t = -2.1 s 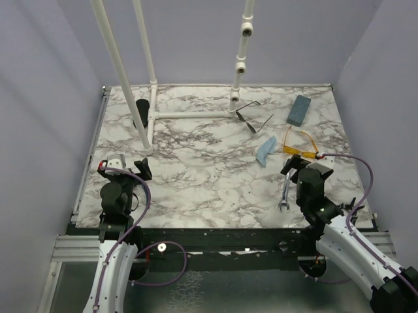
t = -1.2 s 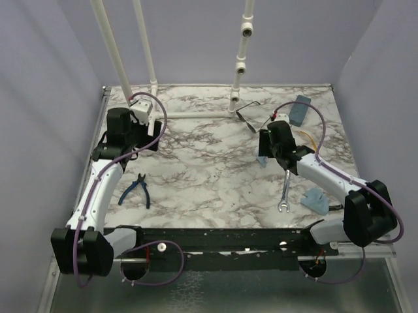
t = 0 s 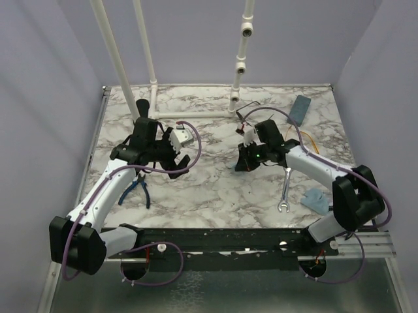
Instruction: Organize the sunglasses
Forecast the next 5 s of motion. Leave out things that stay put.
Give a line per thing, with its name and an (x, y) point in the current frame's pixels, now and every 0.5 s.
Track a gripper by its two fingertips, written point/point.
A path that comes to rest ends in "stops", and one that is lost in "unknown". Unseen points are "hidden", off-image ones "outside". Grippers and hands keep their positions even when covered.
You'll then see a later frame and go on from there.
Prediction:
light blue cleaning cloth: (240, 167) (226, 192) (230, 192) (230, 192) (229, 192) (224, 187) (219, 182) (215, 177) (214, 173) (214, 171) (215, 168)
robot's left gripper: (179, 151)/(189, 170) (181, 156)/(190, 173) (188, 160)/(195, 178) (188, 161)/(196, 179) (188, 163)/(195, 180) (188, 163)/(195, 180) (188, 163)/(195, 179) (195, 164)/(199, 182) (198, 165)/(201, 178) (203, 170)/(203, 171) (202, 171)/(202, 171)
robot's right gripper: (236, 169)/(236, 169) (232, 192)/(235, 191) (256, 172)/(263, 172) (232, 194)/(238, 191) (233, 196)/(237, 194) (234, 192)/(236, 191) (228, 185)/(228, 185) (216, 170)/(216, 169) (213, 165)/(213, 165) (215, 161)/(215, 161) (220, 163)/(220, 163)

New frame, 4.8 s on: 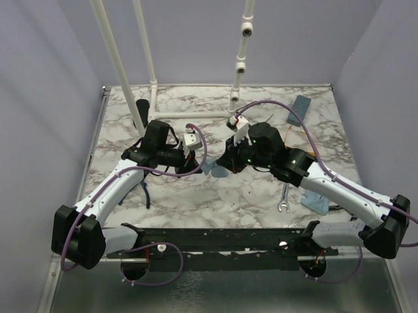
light blue cleaning cloth: (215, 169) (216, 167) (212, 165) (216, 172) (222, 176) (220, 178) (216, 178) (215, 177) (215, 178) stops
robot's left gripper: (203, 171)/(203, 171) (199, 170)/(199, 170) (194, 159)/(194, 159) (209, 180)/(209, 180) (210, 184)/(210, 184) (211, 182)/(211, 182) (214, 181)/(214, 181) (216, 180)/(216, 180) (217, 179)/(217, 179) (218, 177)/(218, 177) (221, 176)/(221, 176)
robot's right gripper: (218, 161)/(218, 161) (221, 160)/(221, 160) (215, 160)/(215, 160) (220, 180)/(221, 179) (237, 171)/(241, 170) (233, 181)/(247, 175) (218, 176)/(230, 165) (220, 181)/(232, 171) (229, 172)/(243, 169) (230, 181)/(244, 175) (221, 180)/(237, 172)

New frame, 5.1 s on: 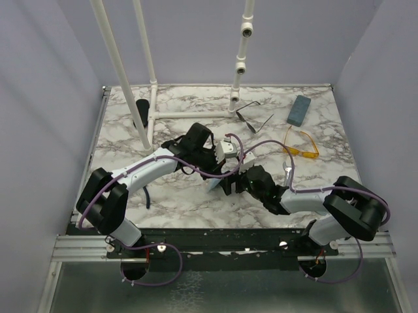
light blue cleaning cloth: (216, 181) (219, 180) (222, 177) (221, 179) (220, 181) (220, 181) (220, 181) (221, 181) (221, 177) (218, 169) (215, 159)
robot's left gripper: (222, 177)/(222, 177) (223, 175)/(223, 175) (222, 176)/(222, 176) (221, 175)/(221, 175) (219, 177)/(219, 177) (217, 178)/(217, 178) (218, 176)/(218, 176) (218, 177)/(218, 177) (215, 171)/(215, 171) (211, 153)/(211, 153) (210, 146)/(210, 146)
robot's right gripper: (219, 181)/(235, 173) (223, 178)/(239, 172) (229, 175)/(246, 169) (228, 180)/(243, 173) (225, 178)/(236, 170) (225, 177)/(233, 171) (224, 177)/(230, 172) (225, 175)/(226, 175) (228, 172)/(228, 172) (232, 162)/(232, 162) (231, 162)/(232, 162)

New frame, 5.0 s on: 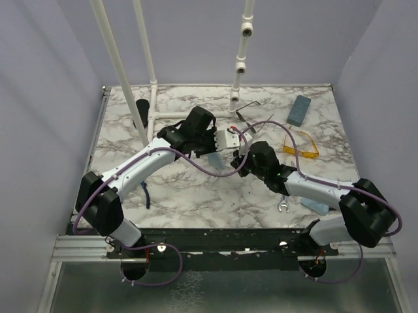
light blue cleaning cloth: (215, 159) (201, 165) (207, 175) (213, 183) (214, 186) (214, 186) (214, 185) (215, 185) (214, 183) (211, 187) (211, 188)
robot's left gripper: (210, 146)/(210, 146) (199, 155)/(199, 155) (203, 167)/(203, 167) (209, 175)/(209, 175) stops
robot's right gripper: (231, 162)/(232, 162) (226, 169)/(230, 163) (220, 174)/(227, 162) (222, 181)/(228, 167) (217, 180)/(223, 165) (216, 174)/(223, 161) (217, 176)/(223, 162) (216, 178)/(223, 164) (218, 174)/(224, 163) (216, 180)/(221, 168) (215, 183)/(220, 171)

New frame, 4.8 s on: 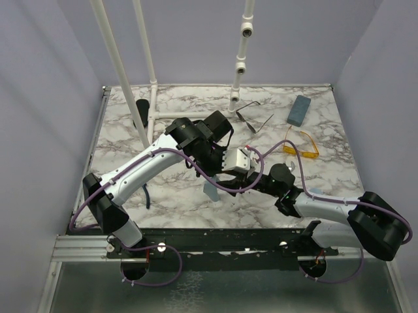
light blue cleaning cloth: (211, 188) (211, 186) (212, 190) (214, 188) (215, 187) (214, 186) (210, 182) (208, 179) (208, 172) (212, 164) (218, 155)
robot's left gripper: (212, 176)/(212, 176) (212, 175)/(212, 175) (212, 176)/(212, 176) (211, 177)/(211, 177) (211, 177)/(211, 177) (211, 177)/(211, 177) (206, 175)/(206, 175) (199, 168)/(199, 168) (198, 157)/(198, 157) (208, 155)/(208, 155) (212, 139)/(212, 139)
robot's right gripper: (215, 183)/(220, 171) (215, 183)/(220, 170) (214, 183)/(220, 168) (216, 175)/(223, 165) (215, 178)/(221, 169) (214, 177)/(216, 173) (218, 173)/(218, 173) (217, 173)/(217, 173) (215, 163)/(215, 163) (219, 156)/(219, 156) (225, 141)/(225, 141)

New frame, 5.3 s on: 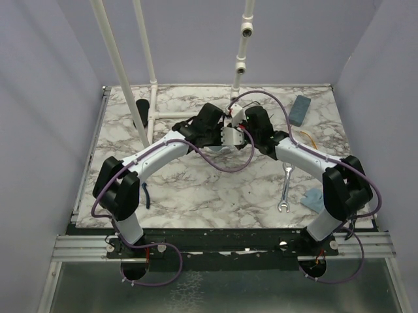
light blue cleaning cloth: (221, 149) (218, 167) hidden (210, 190) (210, 189) (210, 186) (210, 185) (212, 190) (213, 191) (215, 188) (214, 186)
robot's left gripper: (211, 136)/(211, 136) (204, 161)/(204, 161) (199, 181)/(199, 181) (198, 192)/(198, 192) (197, 188)/(197, 188) (201, 182)/(201, 182) (198, 180)/(198, 180) (198, 186)/(198, 186) (196, 185)/(196, 185) (199, 178)/(199, 178) (201, 175)/(201, 175)
robot's right gripper: (227, 140)/(227, 140) (223, 170)/(223, 170) (220, 190)/(220, 190) (221, 198)/(221, 198) (221, 197)/(222, 197) (226, 191)/(226, 191) (224, 185)/(224, 185) (223, 200)/(223, 200) (222, 199)/(222, 199) (224, 192)/(224, 192) (226, 187)/(226, 187)

